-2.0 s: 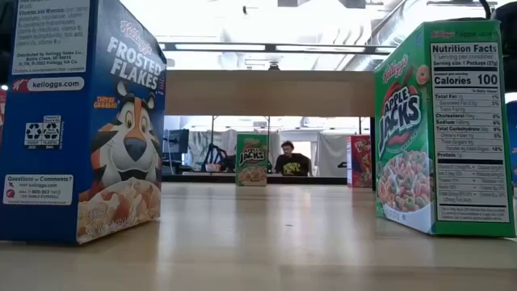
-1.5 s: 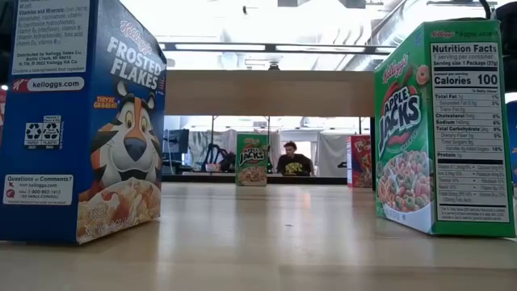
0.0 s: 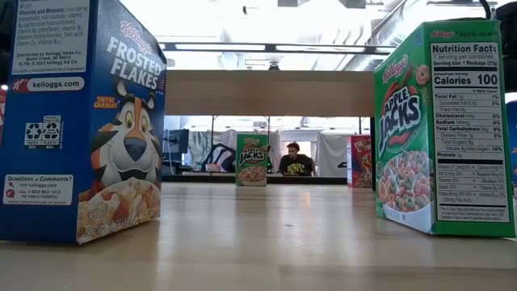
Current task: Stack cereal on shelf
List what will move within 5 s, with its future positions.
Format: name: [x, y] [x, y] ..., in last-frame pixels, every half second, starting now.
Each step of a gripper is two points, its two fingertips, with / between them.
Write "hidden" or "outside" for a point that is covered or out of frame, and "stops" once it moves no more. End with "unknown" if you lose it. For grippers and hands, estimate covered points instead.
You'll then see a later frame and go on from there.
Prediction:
red Froot Loops box: [364, 162] [364, 162] [364, 162] [364, 162] [364, 162] [364, 162] [364, 162] [364, 162] [362, 159] [344, 117] [327, 75]
right gripper: outside outside [436, 32]/[441, 37] [389, 23]/[394, 27] [350, 50]/[355, 51] [346, 87]/[355, 88] [353, 111]/[361, 112] [359, 130]/[364, 130] [363, 145]/[366, 143] [346, 103]/[350, 102] [330, 61]/[333, 60]

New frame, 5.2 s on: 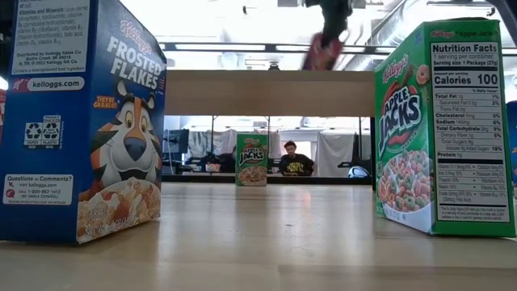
red Froot Loops box: [321, 61] [308, 42] [314, 43] [352, 47] [353, 52] [354, 56] stops
left gripper: outside outside outside outside outside outside outside outside outside [149, 47]/[141, 50] [153, 80]/[143, 82]
right gripper: [324, 47]/[328, 46] [314, 25]/[318, 24] [320, 26]/[324, 25] [355, 32]/[359, 31] [354, 35]/[358, 34] [354, 38]/[358, 38] [351, 38]/[354, 37] [336, 21]/[341, 20] [327, 17]/[333, 16] [328, 30]/[335, 32] [330, 31]/[336, 34]

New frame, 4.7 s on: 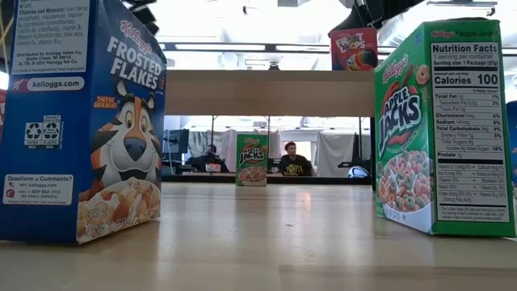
blue Frosted Flakes box: hidden hidden hidden hidden hidden hidden hidden hidden [191, 41] [233, 52] [249, 55]
left gripper: [152, 55]/[143, 58] [153, 95]/[142, 97] [149, 123]/[140, 124] [147, 137]/[139, 137] [145, 145]/[139, 145] [145, 139]/[141, 139] [147, 122]/[143, 122] [149, 105]/[145, 105] [183, 28]/[179, 29] [227, 40]/[223, 41] [229, 34]/[223, 34]
right gripper: [328, 33]/[335, 36] [331, 30]/[337, 33] [332, 27]/[338, 30] [334, 23]/[340, 25] [336, 20]/[342, 22] [336, 20]/[342, 22] [336, 20]/[342, 22] [336, 20]/[342, 22] [335, 19]/[341, 20] [334, 11]/[340, 13] [337, 14]/[342, 15]

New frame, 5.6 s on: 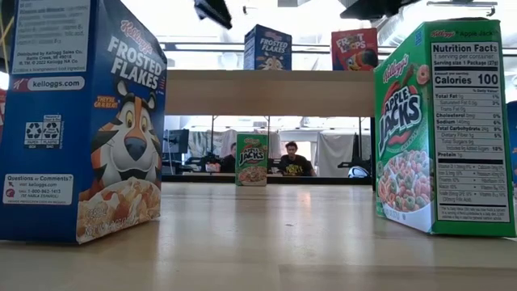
red Froot Loops box: [355, 60] [355, 60] [355, 60] [355, 60] [355, 60] [349, 60] [343, 61] [340, 61] [337, 61] stops
blue Frosted Flakes box: [267, 59] [271, 60] [286, 61] stops
left gripper: [231, 27]/[223, 26] [248, 61]/[245, 63] [263, 66]/[260, 68] [254, 52]/[251, 53] [262, 67]/[259, 68] [269, 79]/[266, 79] [271, 77]/[268, 78] [271, 78]/[268, 78] [269, 79]/[265, 80] [258, 81]/[255, 82] [239, 93]/[234, 95]
right gripper: [339, 16]/[345, 18] [346, 23]/[350, 24] [346, 23]/[350, 24] [351, 19]/[355, 21] [369, 46]/[372, 48] [371, 64]/[374, 66] [366, 69]/[368, 71] [364, 70]/[366, 72] [359, 69]/[362, 71] [358, 65]/[361, 67] [360, 56]/[364, 59]

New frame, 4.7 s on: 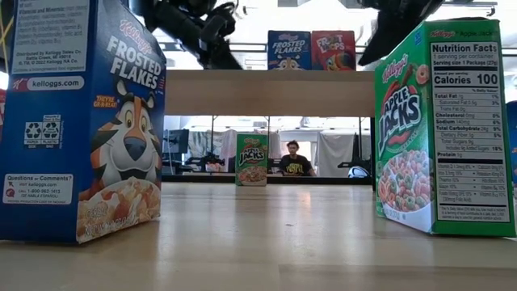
green Apple Jacks box: [251, 159] [251, 159] [251, 159] [251, 159] [250, 159] [251, 159] [244, 136] [219, 65] [233, 41] [237, 55] [231, 61]
left gripper: [252, 82]/[249, 83] [238, 102]/[233, 104] [251, 125]/[247, 128] [247, 138]/[249, 136] [245, 142]/[246, 141] [247, 142]/[249, 141] [239, 116]/[241, 116] [209, 47]/[212, 44] [221, 25]/[224, 23] [226, 37]/[228, 35] [226, 40]/[229, 38]

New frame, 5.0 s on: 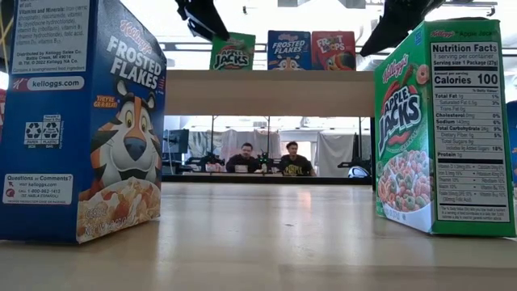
green Apple Jacks box: [231, 61] [230, 62] [230, 62] [236, 62] [243, 62] stops
left gripper: [226, 40]/[229, 38] [229, 18]/[227, 32] [200, 62]/[197, 68] [210, 66]/[208, 70] [221, 70]/[218, 72] [204, 55]/[200, 58] [208, 36]/[207, 42] [212, 18]/[212, 27] stops
right gripper: [359, 54]/[363, 57] [359, 54]/[363, 57] [360, 54]/[364, 57] [360, 54]/[363, 56] [360, 53]/[363, 56] [361, 48]/[364, 50] [419, 53]/[425, 55] [480, 67]/[489, 70] [496, 96]/[507, 98] [502, 109]/[513, 110] [501, 110]/[509, 111]

